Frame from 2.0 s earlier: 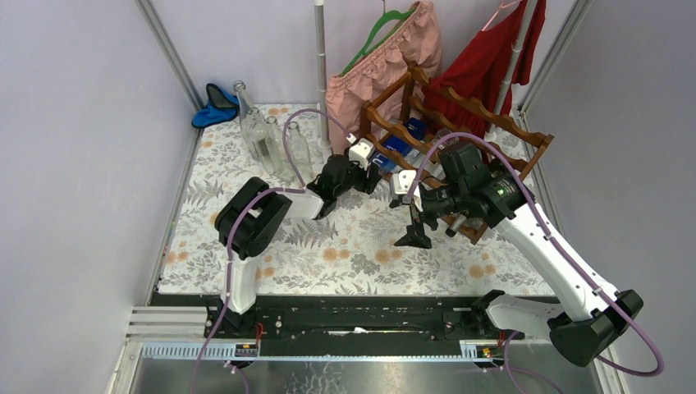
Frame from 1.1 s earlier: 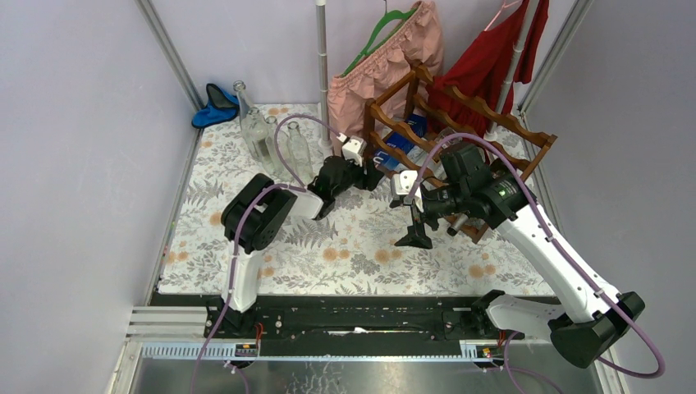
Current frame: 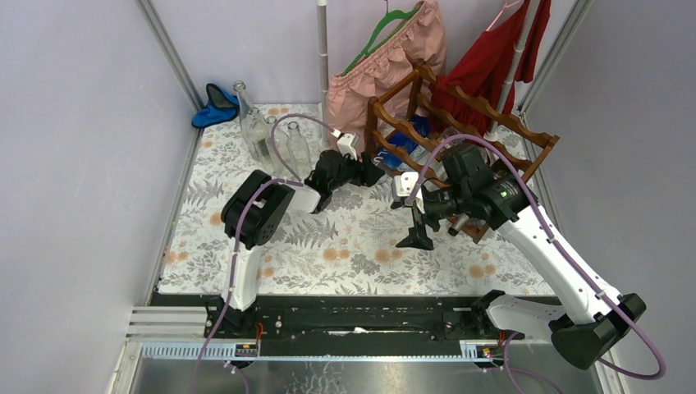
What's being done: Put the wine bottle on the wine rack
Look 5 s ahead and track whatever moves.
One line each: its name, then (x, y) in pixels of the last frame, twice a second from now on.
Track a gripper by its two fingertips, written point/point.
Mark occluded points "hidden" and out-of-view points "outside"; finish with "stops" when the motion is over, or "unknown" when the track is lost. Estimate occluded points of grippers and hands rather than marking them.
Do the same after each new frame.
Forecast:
robot's left gripper: (371, 167)/(385, 171) (367, 184)/(388, 190) (360, 196)/(381, 203) (363, 191)/(377, 195) (362, 184)/(377, 186) (368, 176)/(377, 177) stops
robot's right gripper: (396, 245)/(392, 208) (397, 246)/(392, 209) (397, 247)/(393, 210) (398, 249)/(393, 212) (399, 249)/(394, 212) (400, 250)/(394, 213) (408, 166)/(430, 138) (421, 160)/(444, 138) (430, 158)/(439, 150) stops

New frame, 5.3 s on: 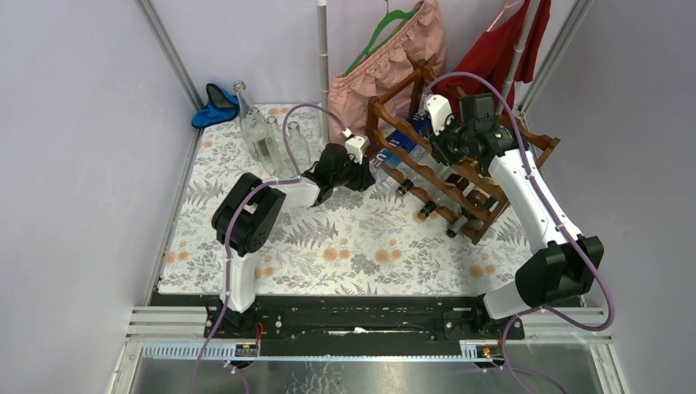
robot's left gripper: (369, 177)/(376, 180) (367, 177)/(374, 180) (369, 174)/(376, 177) (373, 170)/(380, 172) (371, 173)/(384, 175) (364, 182)/(380, 184) (356, 184)/(373, 187) (365, 176)/(379, 177) (372, 176)/(378, 177) (365, 188)/(379, 189) (369, 197)/(383, 204)
robot's right gripper: (433, 155)/(437, 151) (432, 156)/(437, 151) (432, 156)/(437, 152) (432, 156)/(436, 152) (432, 156)/(436, 152) (430, 158)/(434, 154) (430, 158)/(434, 154) (430, 158)/(434, 154) (430, 158)/(434, 154) (423, 168)/(434, 153) (418, 166)/(437, 138)

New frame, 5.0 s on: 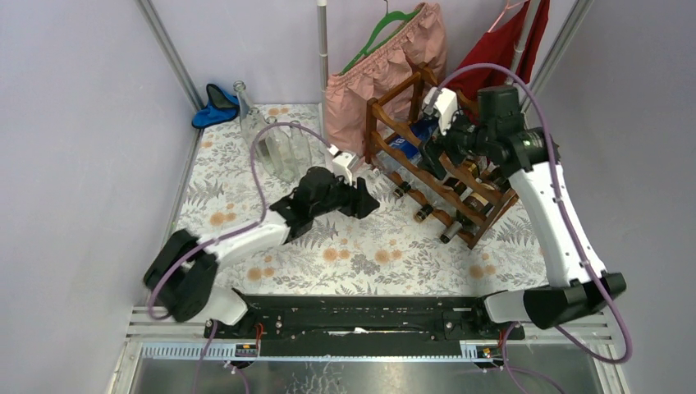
clear glass bottle: (300, 155) (300, 155) (300, 155) (300, 155) (300, 155) (302, 158) (334, 202) (369, 236) (377, 235) (381, 233) (384, 232)
robot's left gripper: (368, 197)/(382, 204) (321, 172)/(348, 191) (284, 137)/(310, 139) (284, 128)/(309, 129) (286, 125)/(306, 126) (294, 127)/(304, 128) (317, 161)/(326, 166) (354, 194)/(359, 198) (355, 192)/(360, 193) (351, 191)/(356, 190) (350, 196)/(356, 193)
robot's right gripper: (418, 165)/(437, 136) (412, 215)/(413, 177) (409, 218)/(410, 184) (409, 219)/(410, 185) (409, 219)/(410, 185) (408, 219)/(410, 185) (404, 222)/(404, 188) (379, 237)/(377, 204) (373, 245)/(375, 215) (371, 247)/(375, 224) (372, 246)/(375, 228)

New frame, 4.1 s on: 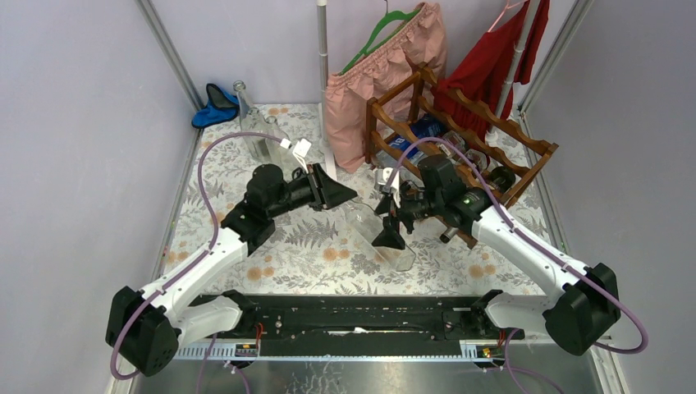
clear glass bottle: (378, 234) (382, 233) (385, 232) (388, 233) (393, 236) (394, 237) (393, 238) (393, 242) (391, 245) (405, 235) (422, 225)
robot's left gripper: (354, 192)/(359, 192) (350, 193)/(355, 191) (351, 197)/(361, 193) (346, 225)/(353, 224) (355, 246)/(359, 244) (357, 245)/(360, 242) (357, 247)/(359, 245) (357, 250)/(359, 248) (353, 261)/(354, 258) (369, 250)/(370, 247) (387, 242)/(388, 239)
robot's right gripper: (372, 244)/(375, 214) (371, 244)/(375, 227) (374, 249)/(377, 230) (390, 257)/(386, 236) (393, 255)/(388, 234) (391, 255)/(386, 233) (391, 255)/(387, 233) (394, 257)/(389, 233) (382, 238)/(378, 201) (397, 189)/(409, 150) (399, 186)/(412, 148)

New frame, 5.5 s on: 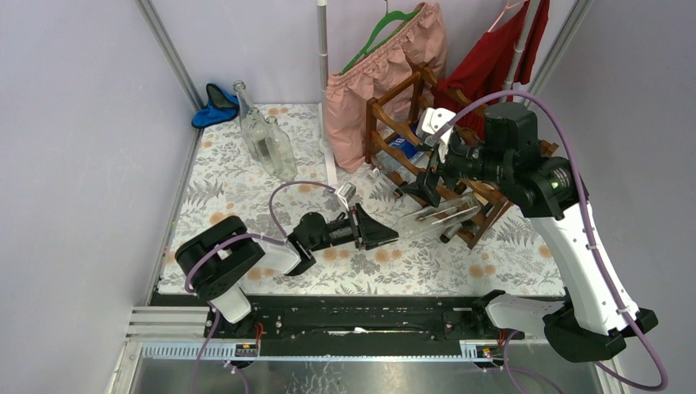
clear glass bottle: (435, 219) (451, 210) (468, 203) (479, 196) (486, 192) stops
robot's left gripper: (400, 236)/(401, 232) (416, 227)/(418, 224) (437, 222)/(440, 219) (454, 210)/(457, 207) (461, 203)/(465, 199) (469, 199)/(473, 196) (474, 198)/(478, 195) (477, 201)/(482, 195) (476, 201)/(481, 197) (475, 200)/(481, 197) (471, 196)/(480, 196)

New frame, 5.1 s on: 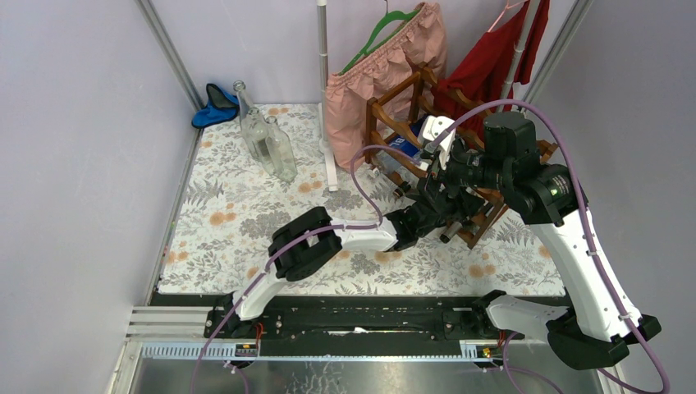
clear glass bottle: (281, 151) (281, 151) (281, 151) (281, 151) (281, 151) (281, 151) (281, 151) (281, 151) (281, 151) (283, 159) (315, 193)
robot's left gripper: (471, 195)/(479, 195) (469, 195)/(478, 197) (466, 193)/(481, 199) (462, 193)/(482, 200) (445, 188)/(468, 196) (392, 198)/(418, 211) (294, 143)/(324, 143) (260, 119)/(288, 112) (258, 123)/(279, 117) (268, 127)/(279, 124) (289, 155)/(299, 154)
robot's right gripper: (406, 193)/(421, 156) (406, 193)/(421, 156) (406, 193)/(421, 156) (406, 193)/(421, 156) (407, 193)/(422, 156) (405, 197)/(419, 159) (395, 212)/(403, 177) (391, 216)/(397, 182) (389, 218)/(395, 184) (389, 219)/(395, 186) (388, 231)/(391, 199)

